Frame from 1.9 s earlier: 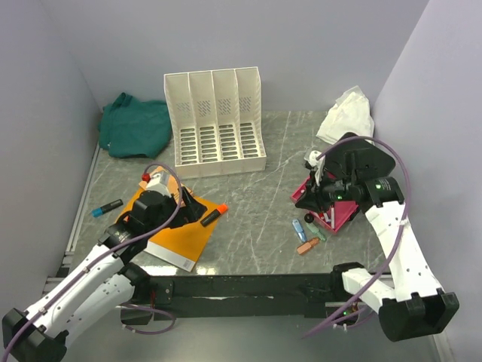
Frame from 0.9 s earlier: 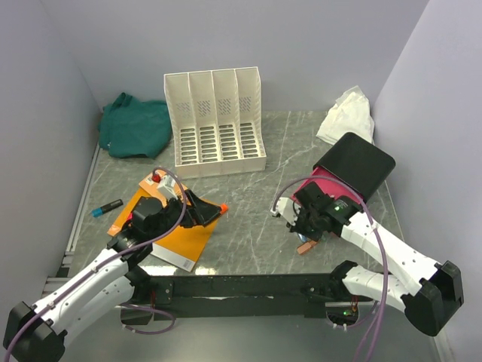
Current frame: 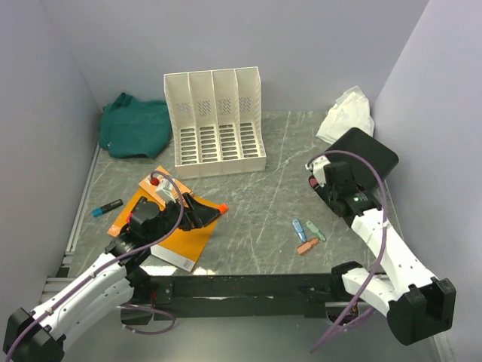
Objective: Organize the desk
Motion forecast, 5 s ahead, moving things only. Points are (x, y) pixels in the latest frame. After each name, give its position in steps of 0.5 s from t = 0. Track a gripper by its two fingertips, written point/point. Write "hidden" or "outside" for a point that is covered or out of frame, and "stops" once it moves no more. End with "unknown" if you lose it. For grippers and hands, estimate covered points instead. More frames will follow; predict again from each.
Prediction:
black drawer cabinet: (354, 169) (354, 169) (352, 169) (346, 165) (337, 161) (330, 159) stops
pink top drawer: (354, 166) (354, 166) (352, 166) (345, 162) (336, 158) (329, 155) stops
pink middle drawer: (349, 175) (349, 175) (347, 175) (341, 171) (332, 167) (324, 165) (325, 165) (325, 165) (320, 169) (308, 179) (302, 184)
pink bottom drawer: (343, 183) (343, 183) (342, 183) (336, 180) (328, 176) (321, 174) (321, 174) (322, 174) (322, 174) hidden hidden
robot's left gripper: (205, 212)/(219, 210) (211, 215)/(225, 213) (242, 216)/(256, 217) (262, 214)/(277, 216) (275, 204)/(291, 208) (288, 195)/(303, 199) (300, 185)/(311, 189) (307, 180)/(314, 183) (300, 187)/(305, 190) (281, 197)/(290, 203) (246, 181)/(266, 190)
robot's right gripper: (337, 199)/(349, 190) (328, 184)/(345, 174) (359, 171)/(384, 174) (361, 170)/(380, 178) (347, 165)/(362, 172) (336, 174)/(355, 178) (326, 186)/(345, 182) (326, 186)/(344, 182) (325, 191)/(342, 186) (316, 210)/(332, 197) (316, 232)/(327, 214)

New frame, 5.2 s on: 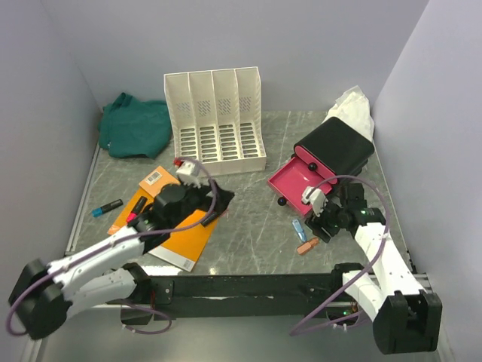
green correction tape: hidden (316, 231) hidden hidden hidden (301, 195) (286, 199) (286, 199) hidden (285, 198) (285, 198)
robot's left gripper: (212, 188)/(234, 193) (198, 218)/(215, 219) (200, 222)/(218, 223) (203, 221)/(219, 222) (211, 224)/(227, 226) (222, 237)/(239, 237) (228, 237)/(245, 235) stops
robot's right gripper: (314, 233)/(322, 218) (310, 228)/(316, 216) (309, 232)/(314, 221) (313, 231)/(315, 225) (306, 212)/(309, 205) (292, 188)/(298, 183) (289, 209)/(297, 194) (300, 240)/(305, 224) (298, 236)/(305, 221) (297, 240)/(302, 225) (296, 240)/(299, 231)

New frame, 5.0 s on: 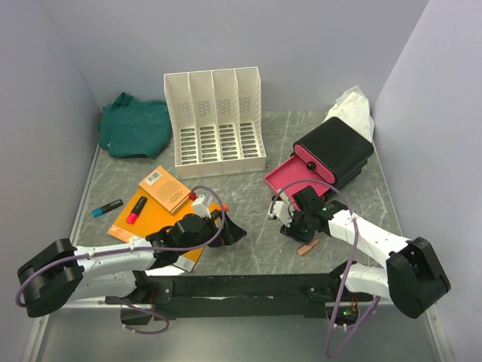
blue correction tape: hidden hidden hidden (281, 243) hidden (291, 194) stops
orange correction tape: (308, 247) (310, 247) (310, 247) (310, 247) (310, 247) (310, 247) (310, 247) (310, 247) hidden hidden (257, 227)
robot's left gripper: (228, 233)/(245, 232) (227, 234)/(245, 233) (224, 233)/(240, 239) (219, 232)/(235, 240) (221, 236)/(237, 243) (242, 242)/(258, 254) (285, 251)/(299, 271) (296, 245)/(309, 260) (300, 244)/(308, 252) (279, 250)/(285, 255) (249, 232)/(255, 234)
robot's right gripper: (296, 240)/(299, 231) (288, 249)/(288, 242) (285, 251)/(284, 243) (277, 217)/(277, 215) (286, 189)/(289, 186) (291, 192)/(300, 183) (315, 193)/(332, 184) (316, 195)/(332, 187) (318, 194)/(334, 186) (317, 197)/(331, 188) (281, 206)/(290, 192)

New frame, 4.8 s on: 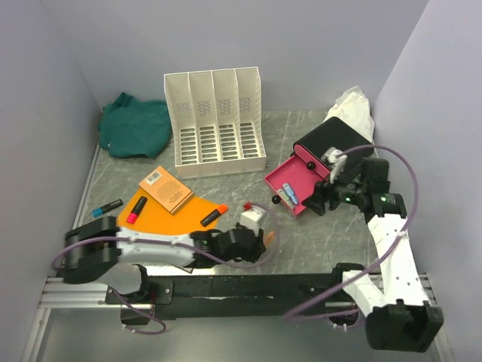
orange correction tape: (267, 241) (242, 205) (238, 198) (244, 196) (278, 186) (297, 190) (300, 194) (300, 194) (300, 194) (300, 194) hidden
robot's left gripper: (259, 245)/(265, 248) (235, 210)/(240, 210) (236, 204)/(241, 203) (240, 202)/(247, 201) (220, 214)/(241, 214) (194, 221)/(218, 221) (194, 219)/(218, 218) (183, 206)/(206, 199) (169, 195)/(191, 184) (173, 212)/(193, 203) (178, 216)/(196, 207)
robot's right gripper: (302, 202)/(314, 189) (256, 193)/(267, 185) (236, 186)/(248, 184) (234, 194)/(235, 194) (275, 172)/(277, 170) (290, 181)/(300, 174) (289, 189)/(300, 178) (285, 225)/(292, 205) (287, 210)/(294, 192) (264, 212)/(265, 210) (272, 216)/(272, 215)

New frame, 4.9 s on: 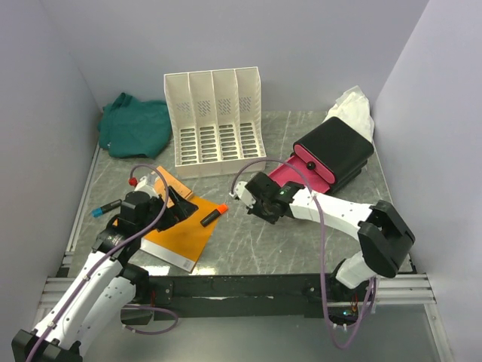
pink middle drawer: (297, 183) (303, 177) (326, 160) (330, 156) stops
pink bottom drawer: hidden hidden hidden hidden (326, 166) (326, 166) (326, 166) (326, 166) (326, 166) (323, 169) (314, 175)
robot's left gripper: (178, 216)/(196, 206) (181, 217)/(199, 208) (187, 215)/(203, 208) (197, 216)/(212, 211) (223, 225)/(239, 223) (266, 196)/(283, 196) (293, 186)/(307, 187) (299, 180)/(310, 180) (306, 178)/(313, 178) (305, 180)/(309, 180) (282, 192)/(295, 196)
robot's right gripper: (268, 216)/(269, 215) (289, 203)/(292, 199) (312, 180)/(318, 175) (315, 178)/(325, 171) (302, 177)/(312, 169) (320, 186)/(330, 181) (329, 183)/(338, 179) (331, 183)/(340, 180) (336, 183)/(344, 180) (336, 183)/(345, 181) (325, 190)/(333, 186)

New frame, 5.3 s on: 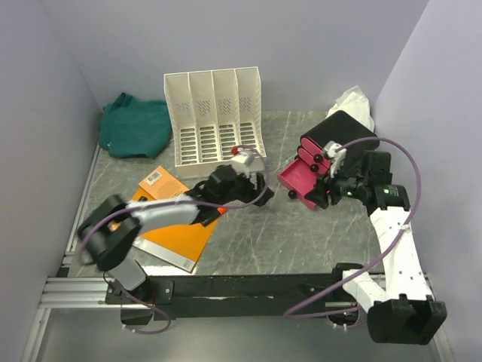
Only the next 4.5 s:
black highlighter with orange cap: (214, 215) (214, 215) (214, 215) (215, 216) (224, 214) (263, 197) (291, 186) (300, 188) hidden hidden
robot's left gripper: (255, 186)/(273, 193) (191, 197)/(214, 197) (156, 210)/(177, 201) (146, 211)/(167, 202) (147, 212)/(169, 202) (164, 213)/(186, 203) (167, 209)/(188, 198) (163, 211)/(184, 198) (137, 202)/(157, 185) (117, 204)/(127, 180)
robot's right gripper: (304, 196)/(313, 186) (262, 220)/(260, 200) (216, 213)/(209, 194) (215, 223)/(209, 208) (219, 223)/(217, 216) (259, 187)/(261, 179) (304, 185)/(310, 181) (298, 188)/(310, 179) (286, 206)/(293, 192) (294, 208)/(301, 196)

